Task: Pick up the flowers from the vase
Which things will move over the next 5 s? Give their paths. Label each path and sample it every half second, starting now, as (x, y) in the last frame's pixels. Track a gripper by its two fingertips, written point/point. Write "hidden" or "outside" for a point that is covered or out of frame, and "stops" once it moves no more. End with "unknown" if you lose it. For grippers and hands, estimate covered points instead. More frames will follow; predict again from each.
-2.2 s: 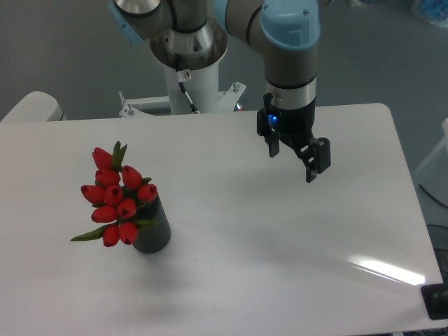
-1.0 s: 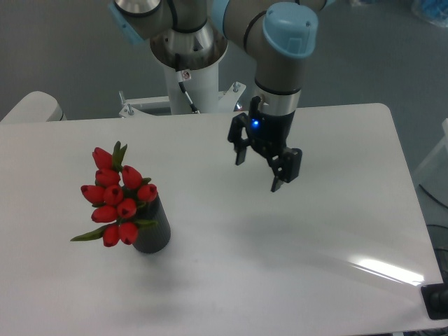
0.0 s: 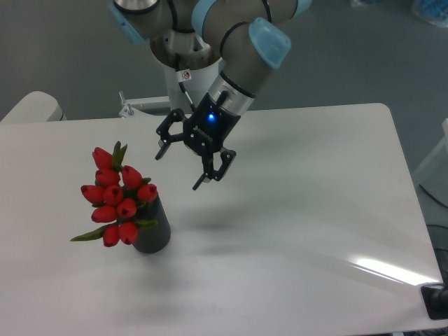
red tulip bouquet: (120, 200) (120, 200) (120, 200) (120, 200) (120, 200) (120, 200) (120, 200) (120, 200) (118, 200) (112, 198) (109, 198)
gripper: (193, 186)/(159, 159) (178, 194)/(145, 164) (171, 201)/(142, 170) (160, 202)/(132, 171) (156, 203)/(127, 171) (149, 206)/(121, 174) (144, 209)/(117, 177) (141, 211)/(116, 180) (138, 213)/(113, 181) (131, 211)/(114, 188) (128, 208)/(116, 193)

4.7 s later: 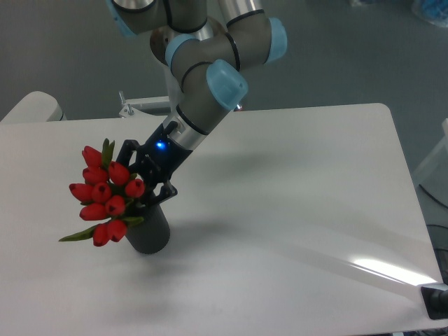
red tulip bouquet: (110, 197) (109, 198) (112, 199) (112, 193) (108, 180) (104, 166) (110, 157) (129, 149) (133, 136) (178, 137) (229, 140)
gripper: (130, 210)/(115, 190) (128, 208)/(116, 193) (128, 206)/(119, 195) (134, 204)/(125, 193) (129, 190)/(119, 178) (116, 179)/(105, 167) (120, 175)/(108, 163) (139, 171)/(125, 159) (140, 160)/(127, 150) (145, 154)/(133, 146) (201, 150)/(190, 143)

